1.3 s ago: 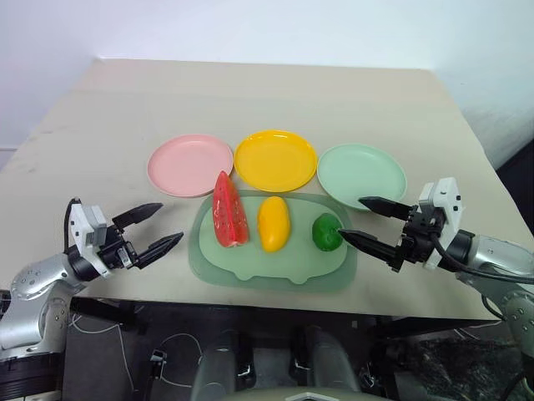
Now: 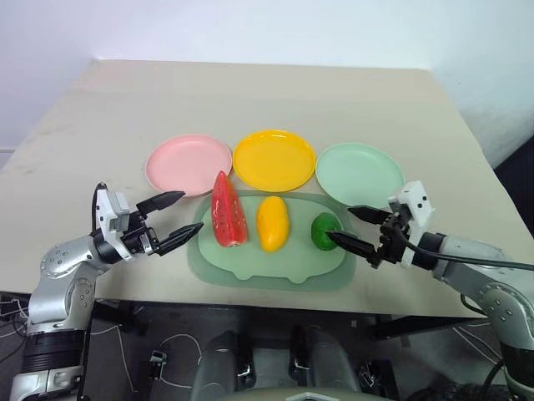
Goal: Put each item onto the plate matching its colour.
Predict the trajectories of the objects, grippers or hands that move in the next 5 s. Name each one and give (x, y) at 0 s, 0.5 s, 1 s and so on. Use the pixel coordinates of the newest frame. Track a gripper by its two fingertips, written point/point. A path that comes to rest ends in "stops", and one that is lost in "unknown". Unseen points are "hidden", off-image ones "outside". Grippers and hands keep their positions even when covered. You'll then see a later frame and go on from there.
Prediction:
green lime: (327, 231) (327, 231) (326, 221) (350, 157) (361, 172) (359, 170) (358, 170) (358, 170) (356, 170) hidden hidden
yellow mango: (273, 223) (273, 223) (273, 223) (273, 223) (273, 223) (272, 223) (271, 223) (270, 223) (276, 212) (276, 175) (267, 157)
red watermelon slice: (229, 213) (229, 213) (229, 213) (229, 213) (226, 213) (226, 213) (226, 213) (226, 213) (225, 214) (219, 215) (216, 216)
left gripper: (185, 193)/(204, 223) (184, 195)/(203, 225) (183, 195)/(202, 225) (179, 193)/(199, 223) (179, 194)/(199, 224) (176, 192)/(196, 222) (174, 190)/(196, 220) (175, 190)/(197, 220) (176, 190)/(197, 220) stops
right gripper: (346, 209)/(325, 233) (337, 215)/(312, 232) (334, 206)/(310, 221) (359, 144)/(338, 151) (367, 163)/(347, 168) (337, 162)/(315, 173) (303, 184)/(280, 195) (283, 208)/(257, 220) (285, 203)/(260, 218) (285, 166)/(262, 180) (279, 149)/(257, 165)

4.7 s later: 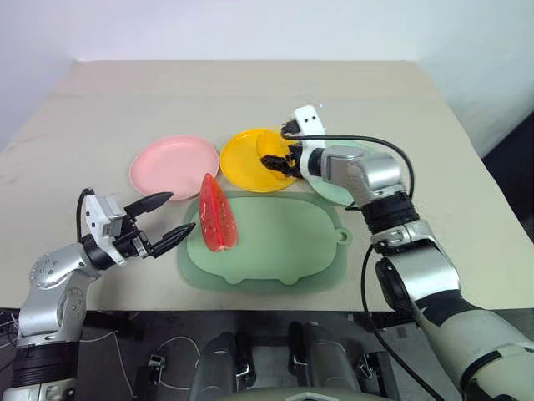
yellow mango: (274, 155) (266, 158) (263, 161) (270, 162) stops
red watermelon slice: (216, 216) (216, 216) (216, 216) (223, 214) (223, 214) (225, 216) (223, 212) (221, 207) (189, 154) (170, 150) (184, 154)
left gripper: (174, 194)/(196, 223) (175, 195)/(198, 225) (177, 196)/(201, 228) (190, 190)/(219, 216) (195, 183)/(228, 200) (204, 189)/(234, 205) (208, 190)/(232, 205) (211, 192)/(229, 205) (179, 152)/(196, 159) (163, 150)/(177, 155) (159, 145)/(187, 155)
right gripper: (282, 147)/(260, 160) (281, 150)/(258, 168) (285, 153)/(262, 176) (292, 169)/(271, 194) (302, 166)/(279, 191) (310, 162)/(285, 185) (312, 162)/(287, 184) (314, 162)/(289, 183) stops

